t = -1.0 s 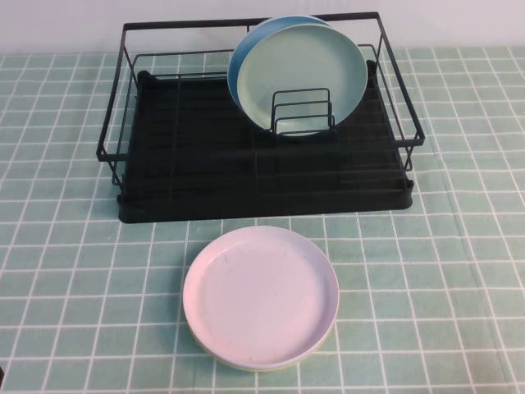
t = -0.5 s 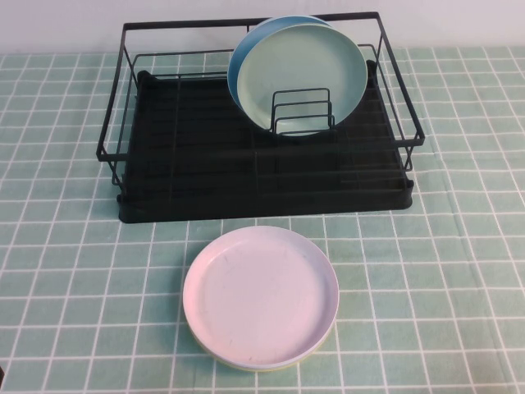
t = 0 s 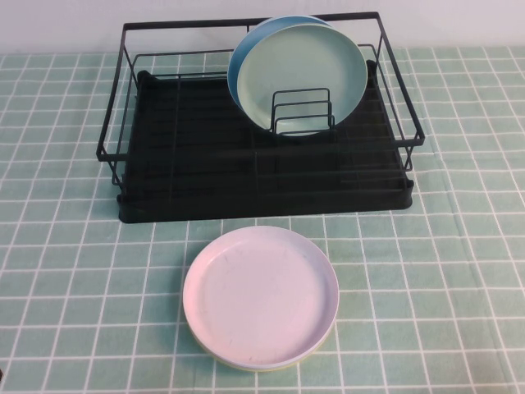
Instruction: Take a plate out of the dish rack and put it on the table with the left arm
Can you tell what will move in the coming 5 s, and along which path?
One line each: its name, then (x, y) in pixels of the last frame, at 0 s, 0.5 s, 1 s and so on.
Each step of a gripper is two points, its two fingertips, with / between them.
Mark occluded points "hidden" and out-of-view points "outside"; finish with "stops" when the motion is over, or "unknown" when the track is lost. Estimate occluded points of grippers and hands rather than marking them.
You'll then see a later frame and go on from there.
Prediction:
left gripper: outside outside outside outside outside (54, 151)/(63, 117) (147, 101)/(156, 76) (264, 39)/(273, 25) (269, 57)/(270, 35) (274, 75)/(267, 44) (277, 86)/(264, 50)

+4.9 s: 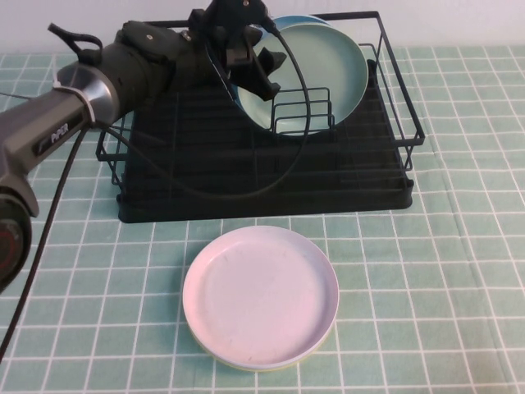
pale green plate: (302, 80) (305, 64) (314, 41) (331, 37) (290, 221) (262, 275) (258, 284) (260, 294) stops
left gripper: (277, 89)/(264, 51) (275, 75)/(263, 45) (273, 63)/(262, 41) outside (219, 222)/(208, 225) (203, 248)/(198, 252) (201, 260)/(197, 264) (210, 255)/(192, 264) (130, 239)/(135, 202) (121, 340)/(115, 353) (66, 392)/(45, 309)

